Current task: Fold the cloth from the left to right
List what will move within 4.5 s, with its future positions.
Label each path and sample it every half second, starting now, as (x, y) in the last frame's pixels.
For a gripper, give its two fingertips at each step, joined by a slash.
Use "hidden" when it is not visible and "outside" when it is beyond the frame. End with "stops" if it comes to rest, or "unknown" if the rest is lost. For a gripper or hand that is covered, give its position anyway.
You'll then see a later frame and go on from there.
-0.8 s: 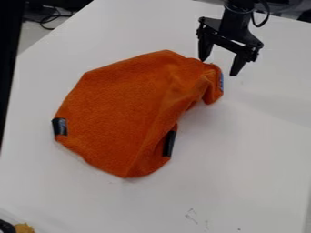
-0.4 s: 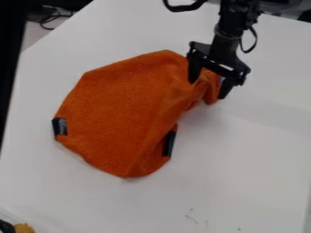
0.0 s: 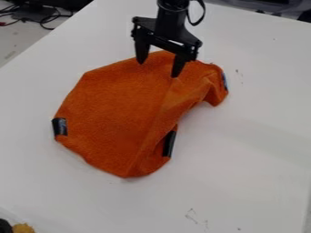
orange cloth: (133, 109) (133, 109) (133, 109) (133, 109) (133, 109) (122, 109) (111, 109) (113, 107) (124, 104) (135, 100)
black robot gripper: (141, 64)/(174, 77) (82, 98)/(118, 109) (39, 120)/(79, 128) (39, 128)/(73, 134) (49, 124)/(74, 128) (45, 100)/(63, 103) (42, 77)/(52, 78) (64, 70)/(74, 71) (102, 74)/(118, 77) (140, 78)/(162, 83)

